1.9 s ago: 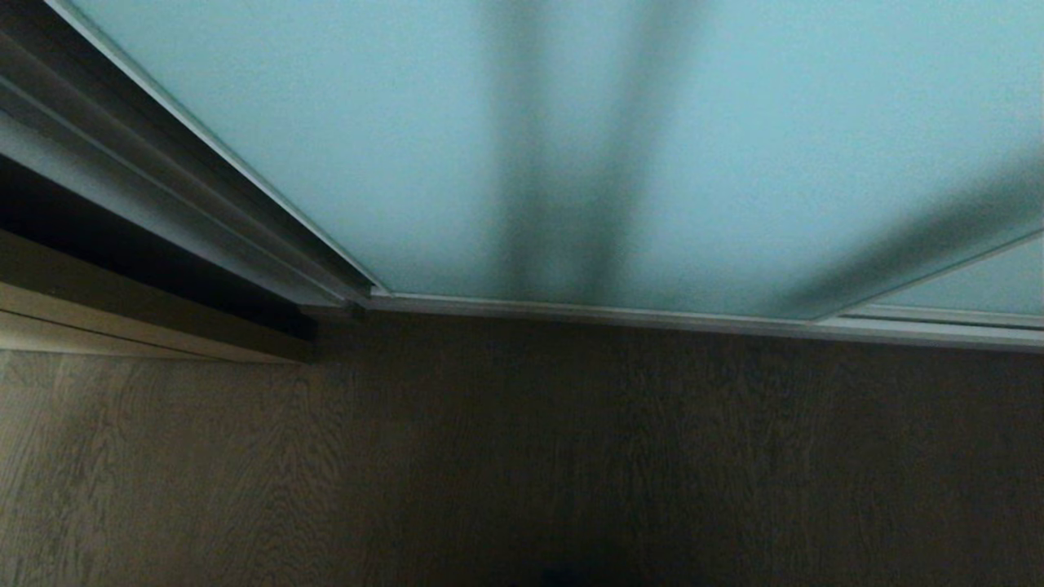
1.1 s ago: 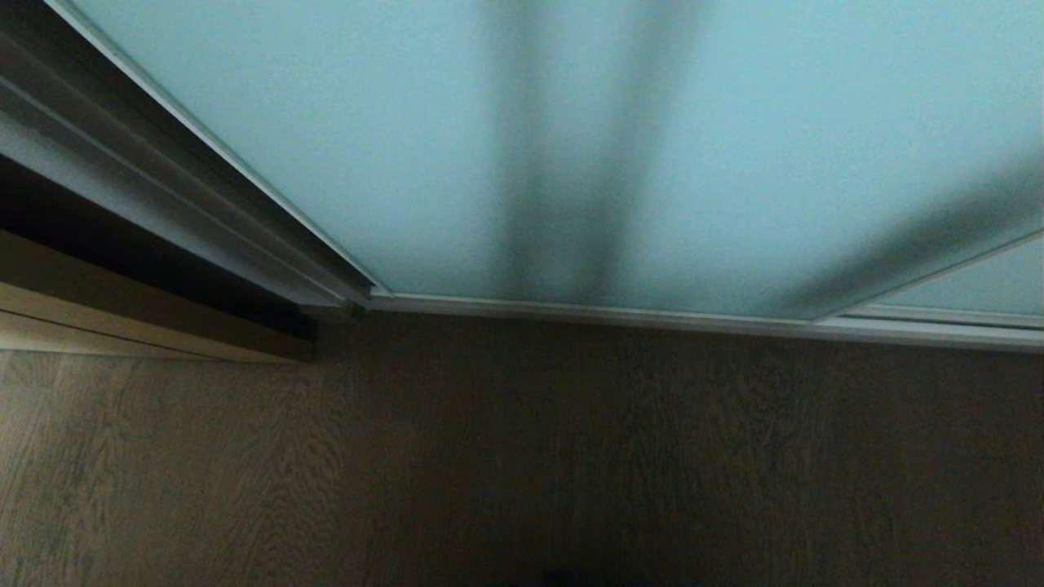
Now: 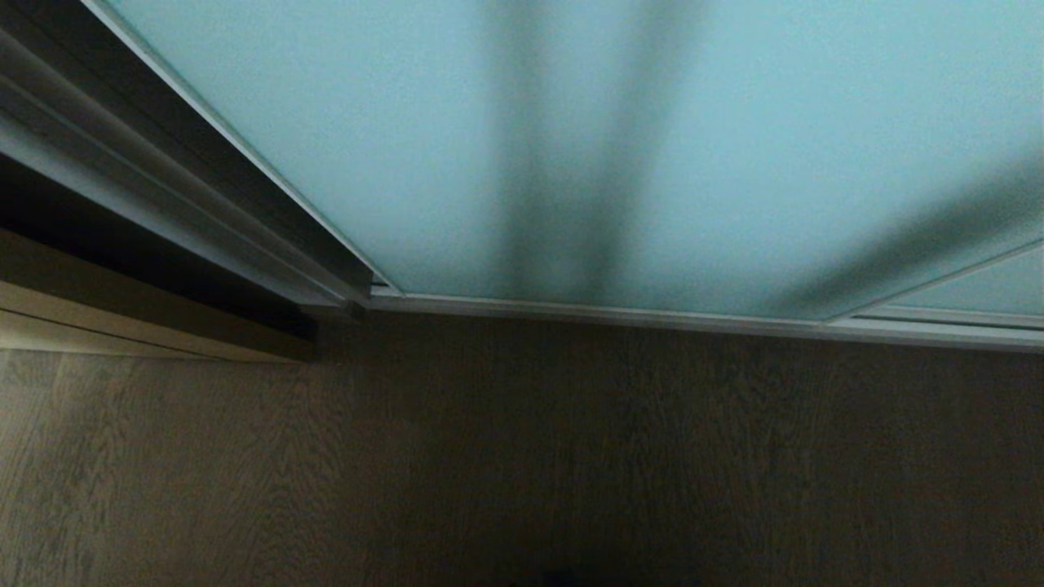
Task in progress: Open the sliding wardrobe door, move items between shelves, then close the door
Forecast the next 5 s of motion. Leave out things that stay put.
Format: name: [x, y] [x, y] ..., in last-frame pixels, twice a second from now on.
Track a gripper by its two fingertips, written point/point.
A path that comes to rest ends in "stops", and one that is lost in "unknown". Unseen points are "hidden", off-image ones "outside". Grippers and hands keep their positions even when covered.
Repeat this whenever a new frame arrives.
frosted glass sliding door: [620, 143] [654, 147] [703, 152] [760, 157] [829, 169] [888, 193] [921, 224] [938, 254] [952, 274] [962, 283] [969, 288]
robot's left gripper: outside outside outside outside outside outside [16, 3]/[18, 2] outside outside outside outside

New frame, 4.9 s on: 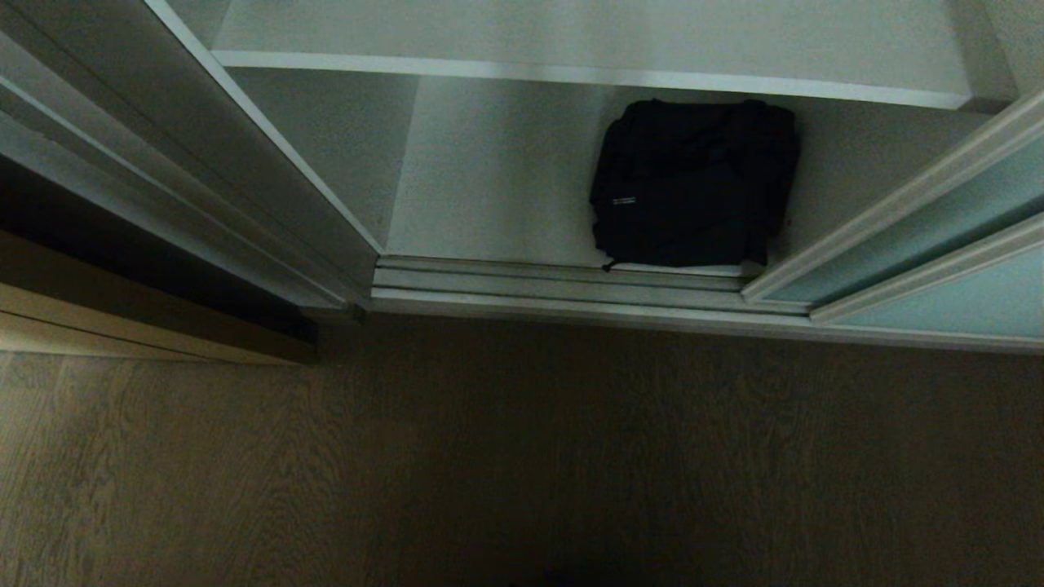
frosted glass sliding door: [969, 289] [969, 287] [970, 283] [982, 288] [996, 293] [1007, 294] [1010, 305] [1011, 339] stops
black backpack: [695, 181] [691, 180] [692, 179] [735, 178] [783, 177] [814, 175] [824, 187] [832, 217] stops

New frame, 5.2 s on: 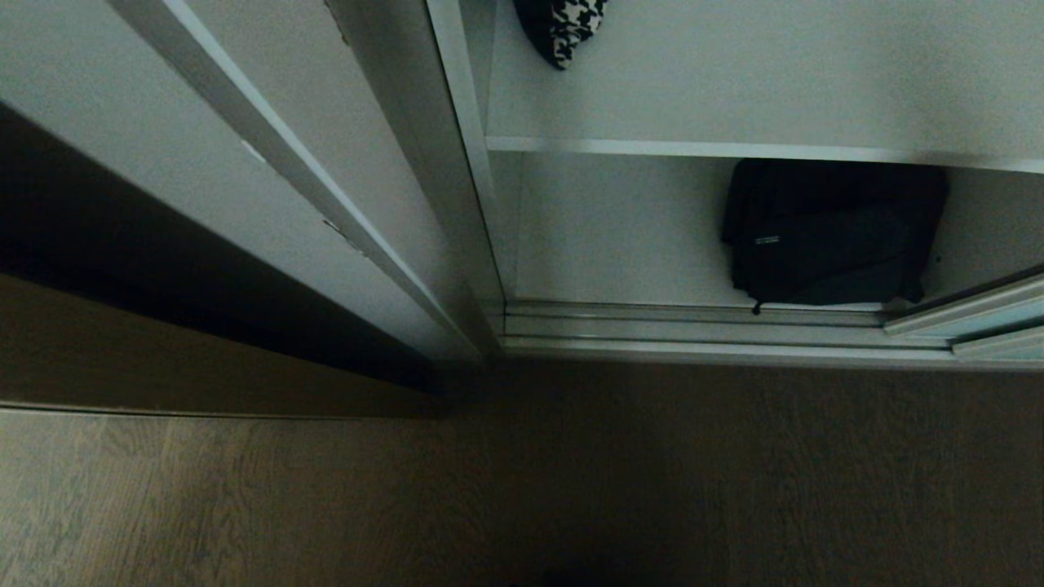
robot's right gripper: outside outside outside outside outside outside [905, 529]/[906, 529] [895, 459]/[897, 459] [889, 442]/[891, 441] [884, 444]/[885, 443] [882, 363]/[883, 362]

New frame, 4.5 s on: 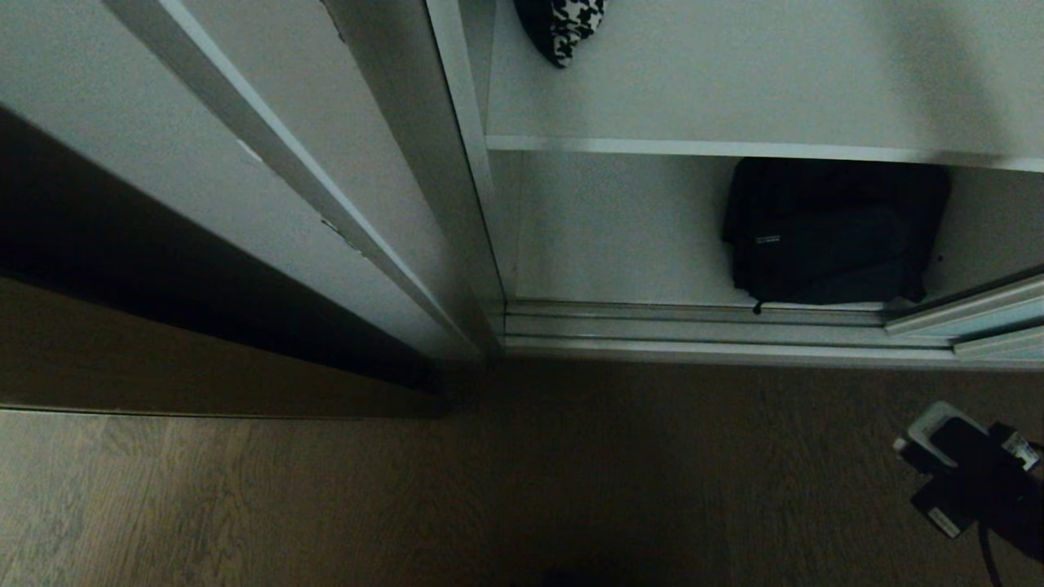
robot's right gripper: [885, 441]/[886, 440] [881, 362]/[882, 361] [853, 352]/[862, 339] [819, 354]/[846, 310] [813, 344]/[843, 294] [814, 352]/[845, 301] [809, 345]/[841, 297] [805, 334]/[838, 290] [802, 304]/[846, 267] [800, 317]/[842, 281] [804, 306]/[850, 272]

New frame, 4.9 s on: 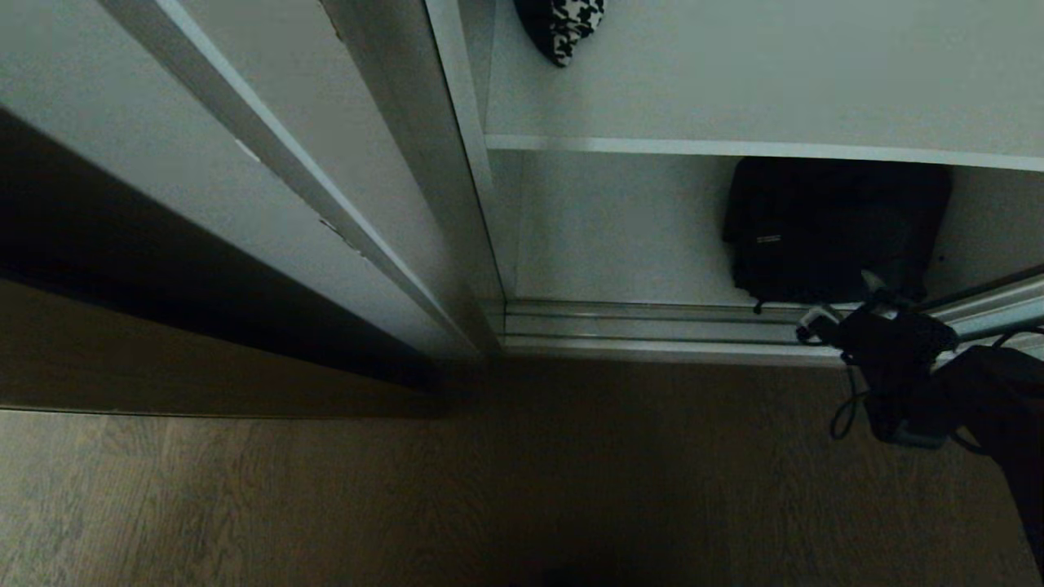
robot's right gripper: [802, 312]/[846, 277] [804, 299]/[853, 268] [798, 291]/[850, 262] [803, 289]/[833, 272] [816, 281]/[817, 281] [824, 255]/[825, 255] [829, 244]/[831, 243] [812, 279]/[846, 260] [795, 307]/[837, 281] stops

